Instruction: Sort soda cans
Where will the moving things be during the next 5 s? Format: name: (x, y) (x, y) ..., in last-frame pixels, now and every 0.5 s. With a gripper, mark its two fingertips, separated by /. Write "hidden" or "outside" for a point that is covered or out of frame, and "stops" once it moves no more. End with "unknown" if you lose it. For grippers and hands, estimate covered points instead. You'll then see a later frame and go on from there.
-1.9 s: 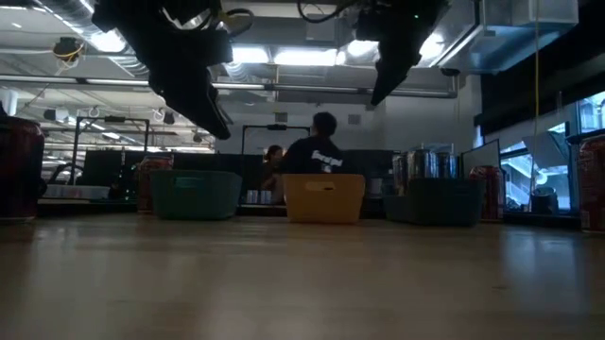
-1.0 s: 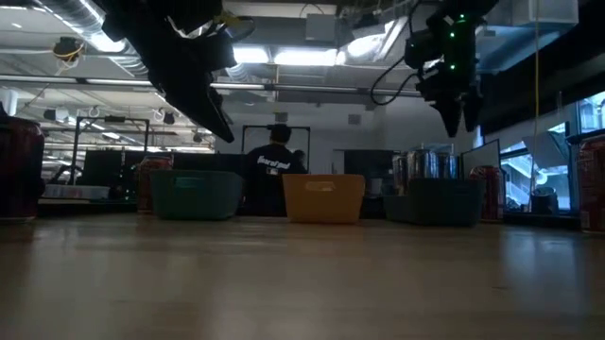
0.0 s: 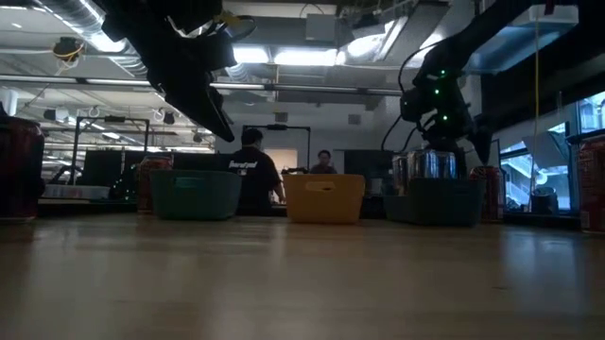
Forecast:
red soda can: (486, 194) (487, 194) (489, 194) (485, 194) (475, 193) (473, 187) (471, 182) (461, 151) (415, 130) (365, 146) (342, 168)
right gripper: (463, 176)/(486, 165) (466, 177)/(487, 167) (466, 177)/(488, 167) (464, 174)/(484, 167) (460, 163)/(478, 160) (461, 163)/(479, 158) (462, 163)/(481, 155) (451, 138)/(473, 129) (411, 116)/(434, 107) (363, 130)/(385, 123) (337, 153)/(360, 146)

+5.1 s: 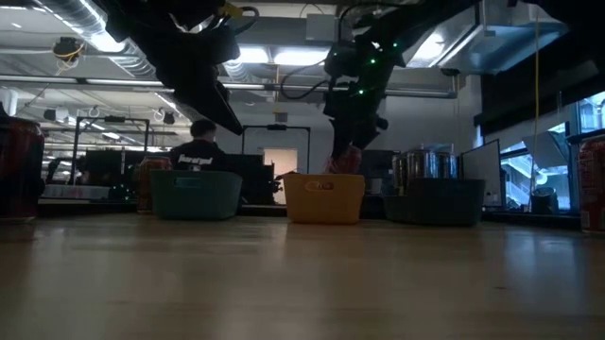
red soda can: (341, 174) (348, 184) (348, 187) (345, 187) stops
left gripper: (239, 135)/(244, 130) (241, 134)/(245, 129) (242, 133)/(246, 128) (241, 134)/(245, 129) (240, 134)/(244, 130) (235, 131)/(239, 126) (219, 104)/(226, 99) (170, 119)/(188, 118) (147, 128)/(167, 130) (146, 152)/(166, 155) (148, 159)/(172, 162)
right gripper: (335, 160)/(358, 151) (341, 171)/(360, 160) (342, 174)/(360, 162) (341, 173)/(358, 163) (337, 169)/(353, 163) (344, 153)/(359, 153) (361, 135)/(372, 135) (336, 111)/(346, 114) (295, 150)/(306, 151) (256, 143)/(271, 149) (254, 148)/(268, 156)

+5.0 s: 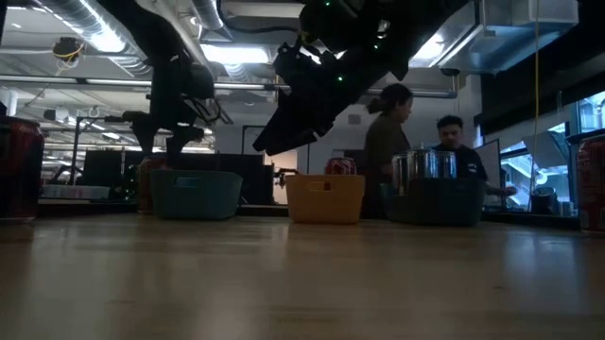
red soda can: (155, 185) (155, 185) (154, 185) (154, 185) (155, 185) (157, 161) (170, 117) (214, 74) (237, 81) (244, 69) (255, 101)
left gripper: (148, 159)/(172, 162) (147, 161)/(172, 163) (147, 161)/(171, 163) (147, 161)/(171, 163) (150, 161)/(170, 163) (148, 137)/(166, 141) (153, 91)/(172, 95) (191, 53)/(206, 46) (208, 56)/(226, 46) (228, 37)/(249, 26) (250, 68)/(270, 59)
right gripper: (254, 148)/(268, 156) (254, 148)/(268, 156) (254, 148)/(268, 156) (254, 148)/(268, 156) (254, 148)/(269, 156) (265, 147)/(278, 153) (301, 128)/(306, 131) (306, 107)/(312, 112) (282, 80)/(291, 92) (272, 86)/(279, 95) (292, 93)/(297, 99)

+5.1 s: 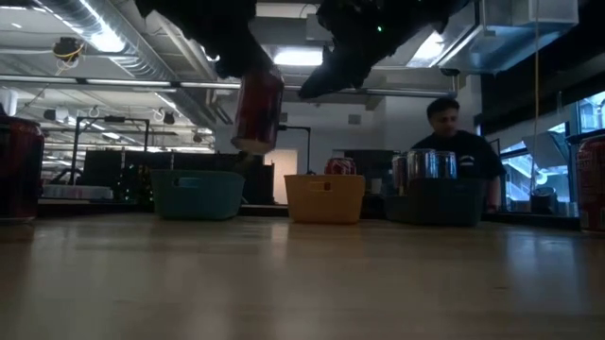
red soda can: (258, 110) (269, 145) (268, 175) (266, 182) (265, 182) (265, 182) (280, 172) (299, 159) (311, 164) (312, 185) (312, 187)
left gripper: (254, 77)/(274, 68) (272, 110)/(287, 102) (271, 136)/(285, 130) (270, 150)/(278, 143) (269, 160)/(271, 152) (268, 170)/(263, 162) (282, 161)/(277, 153) (299, 148)/(297, 139) (311, 154)/(309, 146) (313, 177)/(311, 168) (312, 178)/(308, 170)
right gripper: (298, 94)/(302, 99) (307, 115)/(312, 120) (308, 120)/(313, 124) (308, 119)/(313, 124) (307, 119)/(312, 124) (306, 118)/(312, 124) (321, 115)/(327, 120) (340, 110)/(346, 115) (348, 108)/(354, 113) (341, 116)/(347, 121) (339, 126)/(344, 130)

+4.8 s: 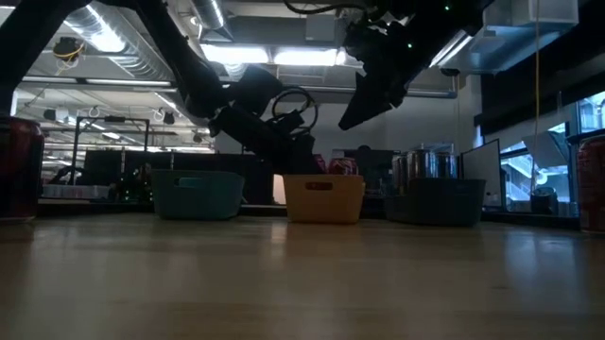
red soda can: (12, 170) (12, 170) (12, 170) (12, 170) (12, 170) (12, 170) (12, 170) (15, 171) (17, 172) (51, 150) (120, 124)
left gripper: (312, 178)/(310, 170) (312, 178)/(305, 171) (311, 173)/(292, 174) (273, 118)/(272, 106) (208, 81)/(208, 59) (94, 82)/(100, 70) (64, 103)/(72, 96) (24, 125)/(41, 117) (8, 138)/(28, 130) (44, 120)/(61, 110) (116, 94)/(129, 85)
right gripper: (338, 126)/(344, 130) (339, 126)/(345, 130) (339, 126)/(345, 130) (338, 125)/(344, 130) (336, 124)/(341, 128) (326, 112)/(334, 121) (320, 108)/(335, 122) (320, 108)/(335, 122) (320, 108)/(335, 122) (331, 118)/(343, 130) (318, 126)/(328, 136)

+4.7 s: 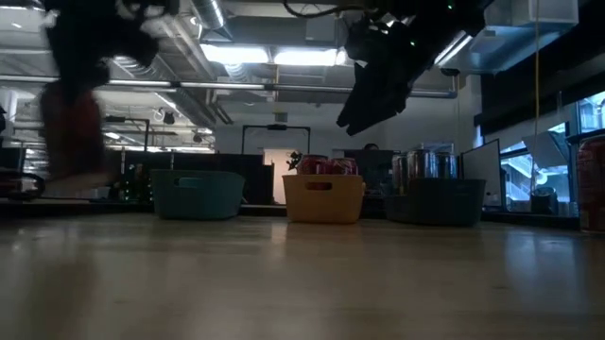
red soda can: (74, 135) (152, 117) (229, 100) (291, 110) (334, 146) (343, 170) (345, 185) stops
orange plastic basket: (323, 198) (323, 198) (323, 198) (323, 198) (323, 198) (329, 198) (335, 198) stops
left gripper: (69, 106)/(82, 95) (148, 87)/(160, 78) (226, 68)/(239, 60) (282, 82)/(292, 73) (330, 117)/(340, 110) (343, 144)/(352, 138) (348, 164)/(356, 158) (349, 163)/(357, 158) (347, 150)/(352, 144) (297, 127)/(308, 122) (269, 137)/(281, 130)
right gripper: (337, 125)/(349, 135) (306, 127)/(314, 137) (274, 129)/(280, 139) (343, 108)/(347, 113) (374, 104)/(378, 108) (376, 104)/(380, 108) (374, 108)/(379, 112) (371, 125)/(375, 128) (372, 126)/(376, 130) (379, 121)/(384, 125) (407, 111)/(413, 117)

